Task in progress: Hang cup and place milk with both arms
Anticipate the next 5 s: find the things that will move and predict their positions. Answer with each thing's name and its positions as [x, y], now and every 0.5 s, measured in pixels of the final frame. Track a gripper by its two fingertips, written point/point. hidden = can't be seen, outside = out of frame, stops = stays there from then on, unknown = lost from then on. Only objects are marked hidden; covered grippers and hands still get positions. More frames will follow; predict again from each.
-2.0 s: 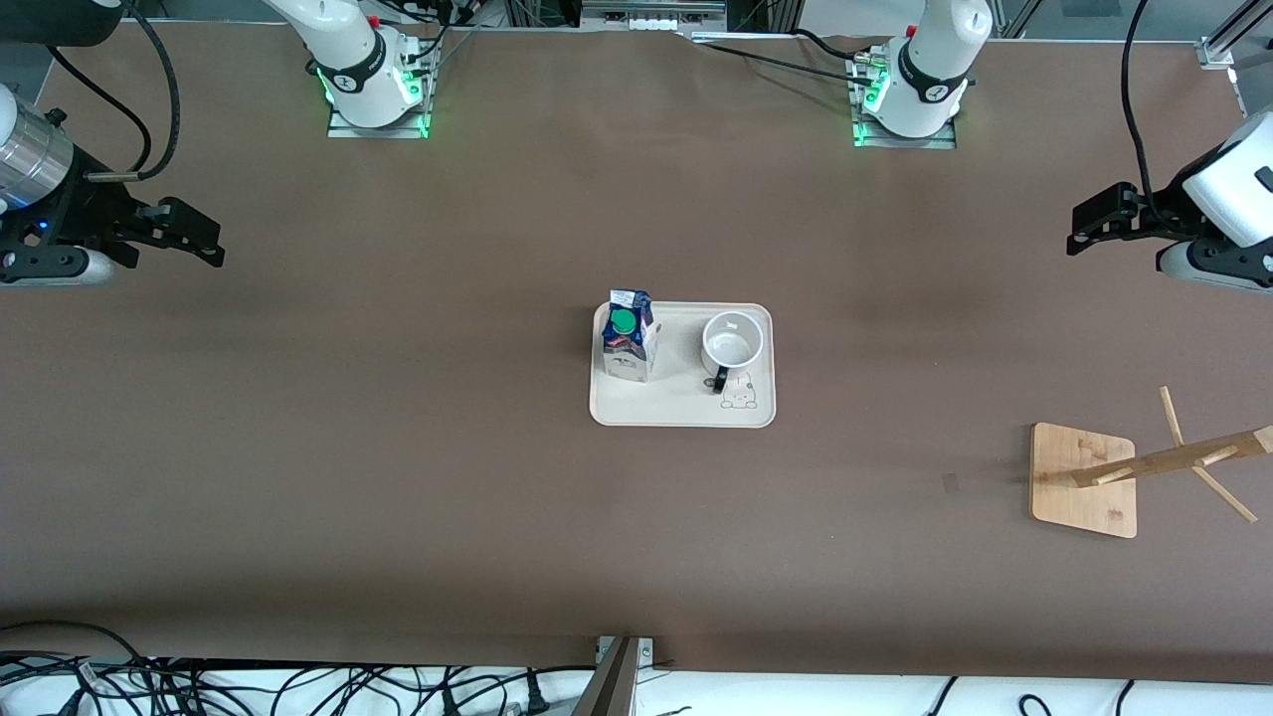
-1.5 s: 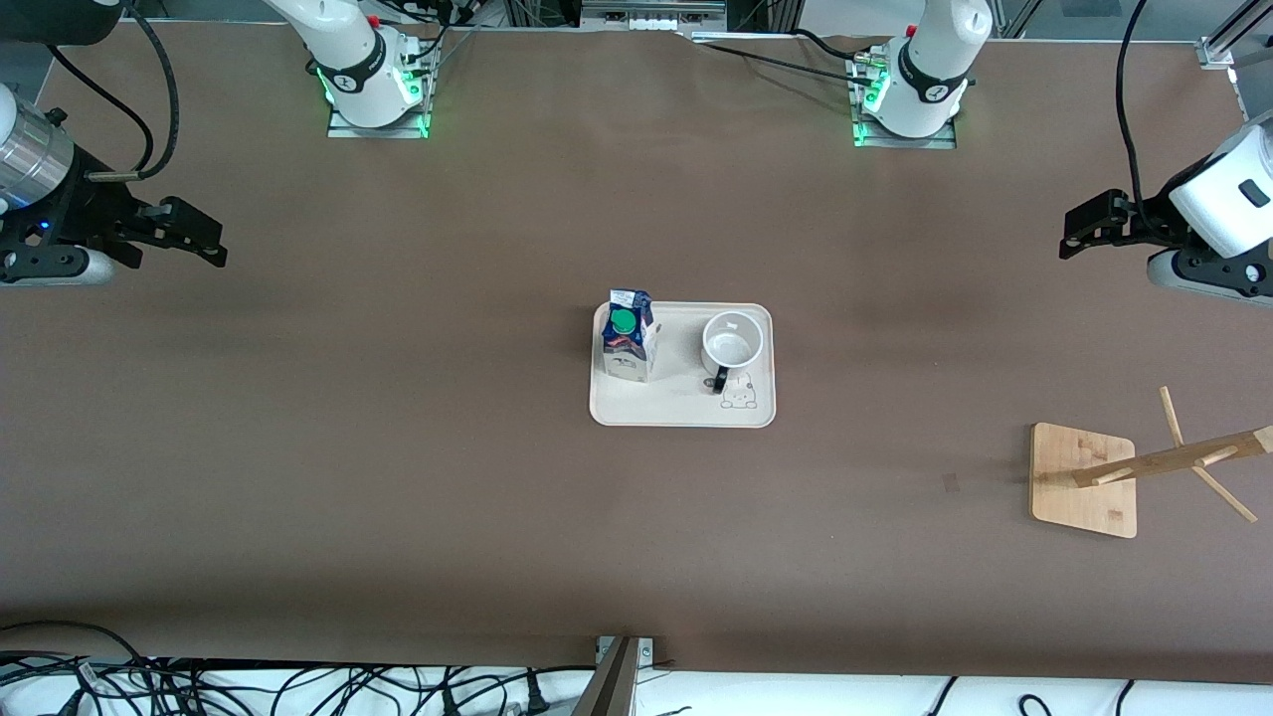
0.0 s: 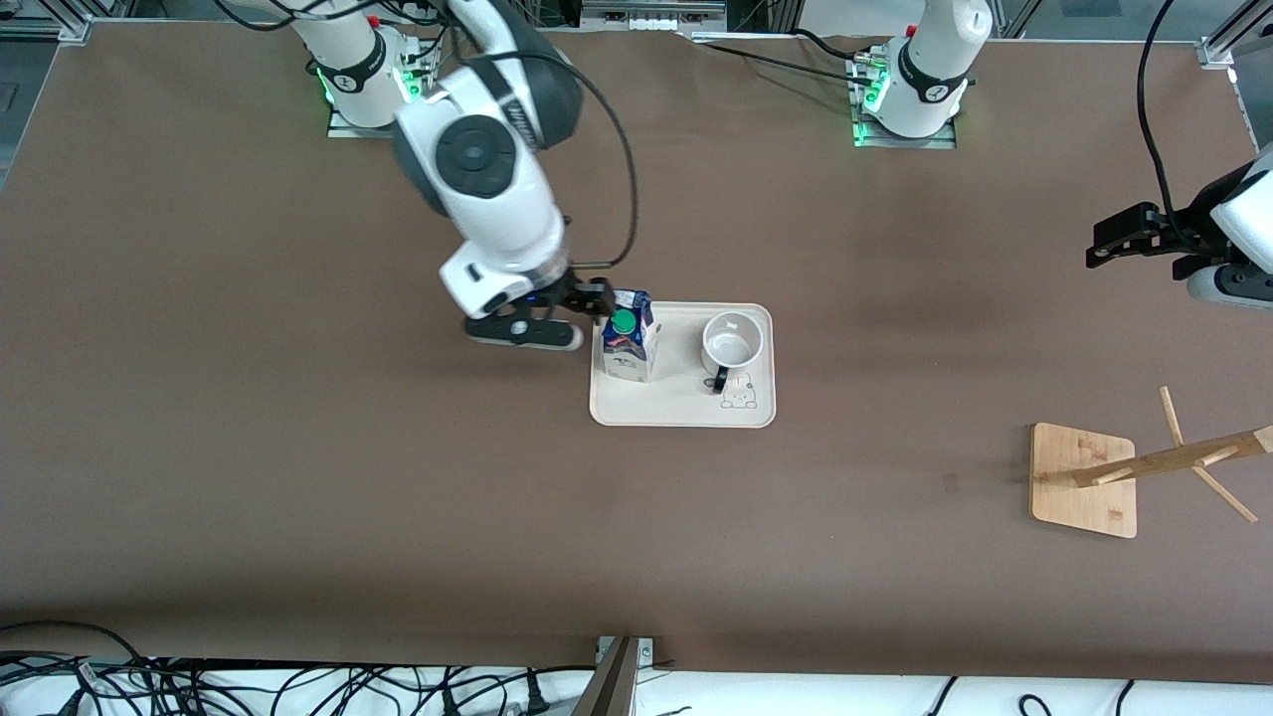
blue and white milk carton: [629, 334] [629, 334] [628, 334] [531, 334] [410, 341] [355, 346] [346, 341] stops
robot's left gripper: [1093, 260]/[1173, 271] [1094, 260]/[1175, 271] [1094, 260]/[1175, 271] [1070, 272]/[1148, 284] [950, 279]/[1020, 302] [788, 282]/[848, 308] [719, 325]/[772, 350] [662, 317]/[712, 339] [672, 323]/[722, 343] [678, 321]/[727, 339] [684, 321]/[727, 335]
robot's right gripper: [529, 313]/[593, 320] [588, 308]/[646, 319] [605, 322]/[639, 328] [547, 321]/[567, 323] [378, 332]/[397, 331] [324, 341]/[343, 338] [315, 343]/[354, 338] [290, 349]/[347, 341] [187, 304]/[261, 294] [143, 251]/[221, 241] [147, 257]/[227, 248]

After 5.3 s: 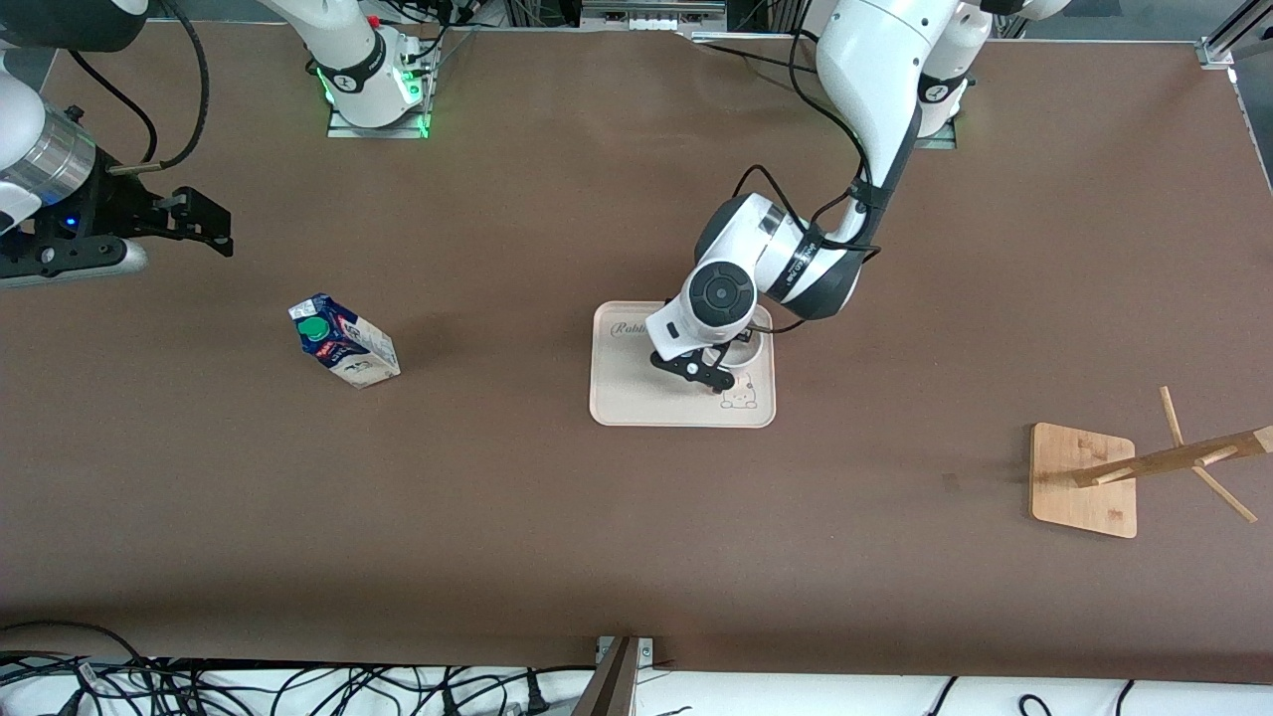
white smiley mug: [732, 344] [737, 345] [769, 352] [947, 422] [1061, 439] [1104, 438] [1139, 436] [1152, 430] [1152, 434] [1166, 457] [1167, 449]
robot's left gripper: [694, 325]/[717, 332] [701, 330]/[705, 331] [726, 343]/[731, 344] [922, 403]/[927, 403] [1032, 420]/[1037, 419] [1127, 423]/[1131, 423] [1134, 424]/[1139, 424] [1124, 419]/[1129, 419] [1125, 414]/[1129, 413] [1159, 408]/[1165, 407] [1148, 392]/[1191, 390]
robot's right gripper: [147, 259]/[226, 250] [146, 260]/[225, 253] [118, 257]/[200, 252] [111, 269]/[192, 266] [101, 269]/[184, 266] [101, 269]/[183, 267] [89, 269]/[172, 268] stops

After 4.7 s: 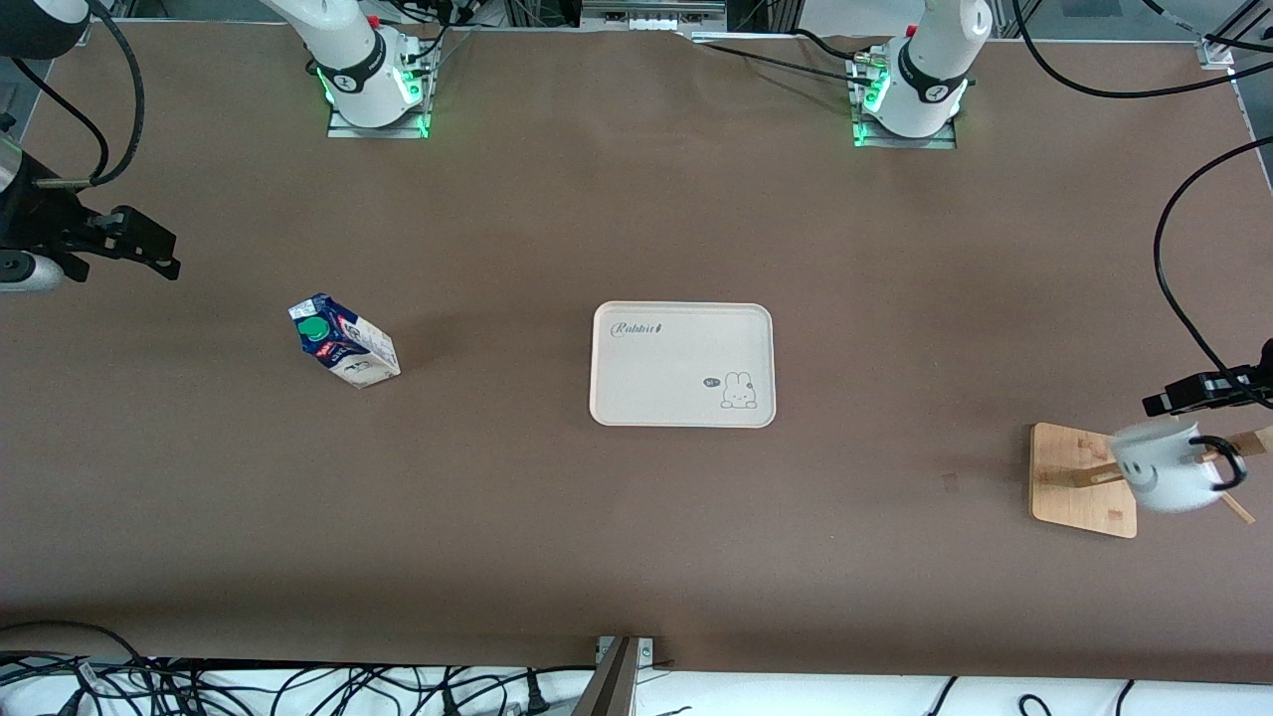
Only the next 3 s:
white smiley mug: [1172, 465] [1164, 440] [1170, 467] [1174, 475] [1171, 469] [1168, 463] [1166, 457]
robot's left gripper: [1152, 407]/[1171, 406] [1151, 357]/[1210, 359] [1108, 285]/[1188, 296] [1094, 249]/[1176, 261] [1065, 218]/[1143, 231] [1066, 210]/[1142, 222] [1082, 212]/[1162, 221]

